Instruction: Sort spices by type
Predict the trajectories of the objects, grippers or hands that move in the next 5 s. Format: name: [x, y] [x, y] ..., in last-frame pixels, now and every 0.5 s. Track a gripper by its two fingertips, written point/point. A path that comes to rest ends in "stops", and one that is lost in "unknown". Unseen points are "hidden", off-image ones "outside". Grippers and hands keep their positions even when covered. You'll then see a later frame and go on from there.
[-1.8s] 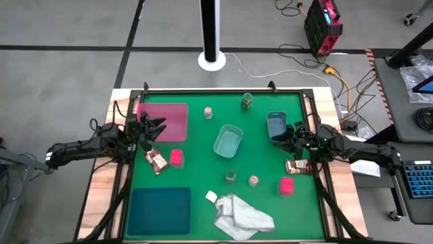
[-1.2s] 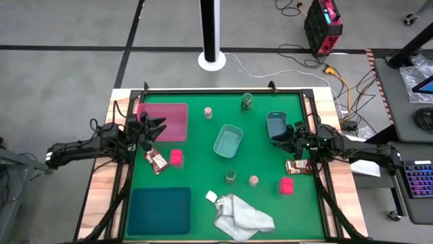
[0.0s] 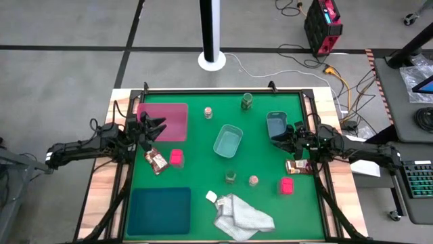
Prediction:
robot's left gripper: [166, 119]/[166, 126] [166, 119]/[166, 126] [166, 119]/[167, 126] [165, 117]/[165, 121] [160, 110]/[158, 113] [165, 133]/[168, 134] [166, 155]/[174, 155] [166, 160]/[177, 160] [168, 158]/[182, 159] stops
robot's right gripper: [271, 145]/[270, 141] [271, 145]/[270, 140] [271, 145]/[270, 140] [277, 123]/[276, 119] [266, 99]/[271, 95] [257, 91]/[263, 86] [262, 89]/[268, 83] stops

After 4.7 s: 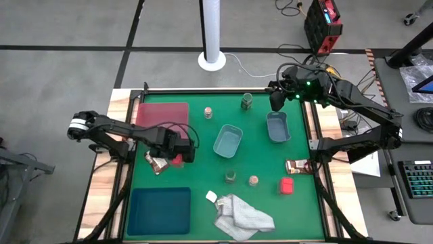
robot's left gripper: [170, 156]/[184, 158] [172, 159]/[180, 160] [172, 159]/[180, 161] [154, 183]/[164, 185] [132, 202]/[142, 205] [141, 211]/[150, 214] [142, 206]/[152, 208] [143, 207]/[155, 210] [140, 206]/[153, 209] [165, 211]/[167, 212] [161, 211]/[161, 211]
robot's right gripper: [265, 90]/[271, 84] [265, 90]/[271, 84] [264, 90]/[270, 84] [260, 92]/[266, 86] [254, 93]/[260, 87] stops

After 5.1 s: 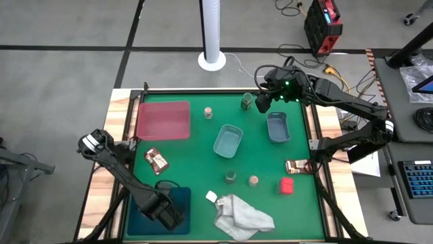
robot's left gripper: [160, 210]/[160, 210] [157, 206]/[157, 206] [152, 210]/[152, 210] [161, 209]/[161, 209] [179, 183]/[179, 183] [183, 159]/[183, 159] [183, 123]/[183, 123] [177, 131]/[177, 131] [156, 105]/[156, 105] [152, 103]/[152, 103] [151, 104]/[151, 104]
robot's right gripper: [253, 92]/[259, 86] [253, 92]/[259, 86] [253, 92]/[259, 86] [253, 92]/[259, 86] [252, 95]/[258, 89] [248, 110]/[252, 103] [246, 104]/[252, 99] [220, 97]/[226, 92] [207, 89]/[213, 85] [203, 100]/[213, 95] [203, 113]/[213, 107]

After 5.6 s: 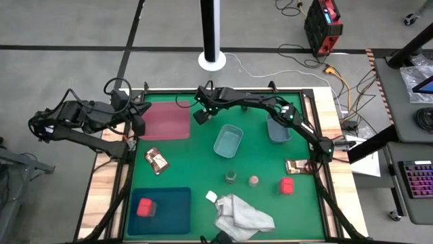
small pink-capped spice jar: [208, 113] [208, 113] [207, 113] [200, 127] [194, 138] [198, 137] [196, 139] [196, 138] [197, 137] [206, 125] [220, 119]
robot's left gripper: [151, 104]/[151, 104] [154, 105]/[154, 105] [156, 106]/[156, 106] [158, 107]/[158, 107] [162, 113]/[162, 113] [162, 113]/[162, 113] [163, 113]/[163, 113] [166, 114]/[166, 114] [167, 119]/[167, 119] [174, 133]/[174, 133] [200, 124]/[200, 124]
robot's right gripper: [203, 116]/[210, 110] [206, 114]/[210, 111] [214, 117]/[215, 114] [212, 125]/[212, 125] [198, 136]/[200, 131] [191, 144]/[199, 133] [191, 148]/[199, 137] [193, 145]/[198, 137] [195, 143]/[200, 135] [203, 125]/[204, 112] [222, 124]/[221, 110]

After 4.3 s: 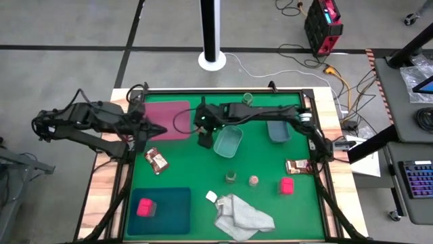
small pink-capped spice jar: [201, 127] [214, 121] [220, 118] [221, 117] [222, 115] [219, 110] [215, 104] [209, 107] stops
robot's left gripper: [167, 131]/[167, 131] [188, 130]/[188, 130] [214, 124]/[214, 126] [218, 110]/[220, 118] [229, 114]/[230, 123] [233, 115]/[233, 121] [228, 107]/[229, 113] [215, 107]/[215, 116] [219, 106]/[218, 116] [219, 106]/[218, 116] [218, 102]/[218, 116]
robot's right gripper: [199, 134]/[201, 123] [216, 124]/[215, 109] [224, 123]/[222, 109] [227, 122]/[224, 109] [226, 121]/[224, 108] [226, 121]/[224, 107] [224, 120]/[226, 101] [227, 116]/[231, 96] [208, 121]/[209, 101] [203, 114]/[205, 100] [206, 109]/[207, 100]

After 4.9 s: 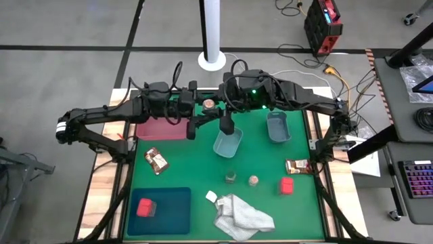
small pink-capped spice jar: [209, 107] [223, 109] [234, 121] [228, 136] [228, 138] [229, 139] [230, 139] stops
robot's left gripper: [218, 104]/[219, 116] [207, 100]/[209, 112] [186, 86]/[189, 97] [185, 85]/[190, 97] [184, 84]/[189, 95] [184, 83]/[189, 94] [184, 83]/[189, 94] [184, 83]/[189, 94] [183, 98]/[188, 108] [165, 139]/[171, 145] [157, 157]/[165, 165]
robot's right gripper: [204, 110]/[205, 101] [222, 103]/[224, 95] [228, 120]/[232, 115] [222, 135]/[226, 130] [223, 137]/[227, 132] [224, 138]/[228, 133] [223, 138]/[228, 132] [224, 138]/[229, 131] [249, 143]/[250, 143] [260, 140]/[260, 140] [255, 136]/[255, 136]

